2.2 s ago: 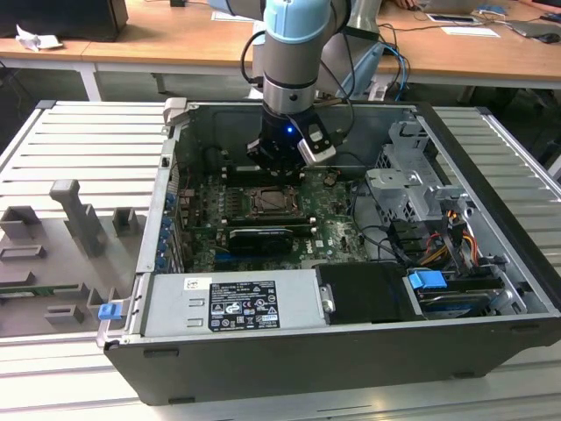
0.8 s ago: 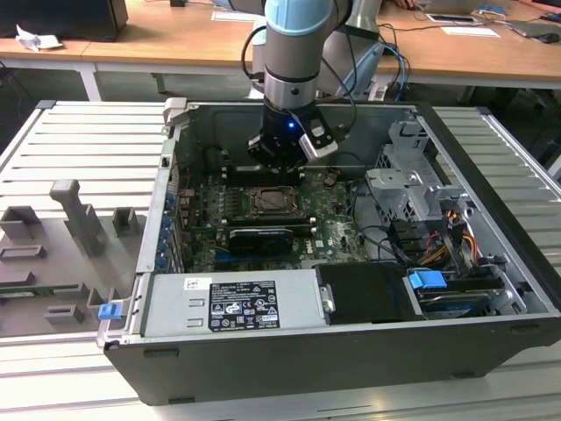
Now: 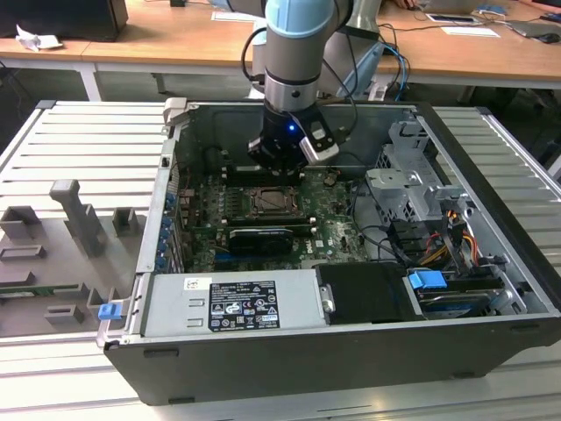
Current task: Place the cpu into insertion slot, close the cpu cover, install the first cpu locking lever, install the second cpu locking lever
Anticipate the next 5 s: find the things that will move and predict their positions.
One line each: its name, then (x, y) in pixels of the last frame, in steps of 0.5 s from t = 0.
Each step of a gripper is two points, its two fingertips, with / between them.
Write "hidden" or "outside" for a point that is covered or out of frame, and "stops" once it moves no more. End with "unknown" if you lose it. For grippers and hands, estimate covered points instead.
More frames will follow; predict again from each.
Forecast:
gripper: (283, 186)/(282, 186) (283, 188)/(282, 188) (283, 189)/(283, 189) (283, 191)/(283, 191) (284, 192)/(283, 192) (284, 186)/(284, 186) (285, 182)/(285, 182) (286, 187)/(286, 187) (287, 196)/(287, 196) (288, 203)/(288, 203) (285, 206)/(285, 206)

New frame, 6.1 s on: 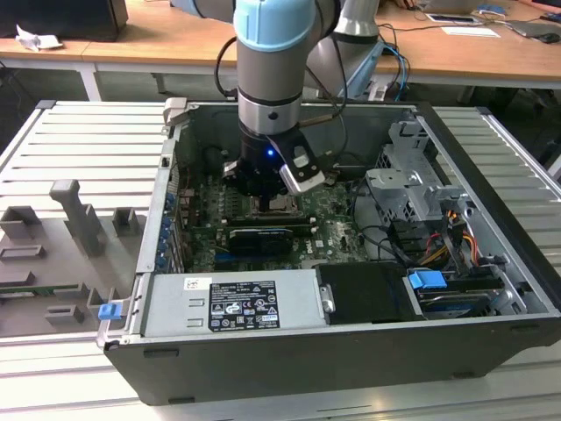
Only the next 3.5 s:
gripper: (266, 213)/(265, 213) (263, 213)/(263, 213) (260, 214)/(259, 214) (255, 216)/(255, 216) (253, 219)/(253, 219) stops

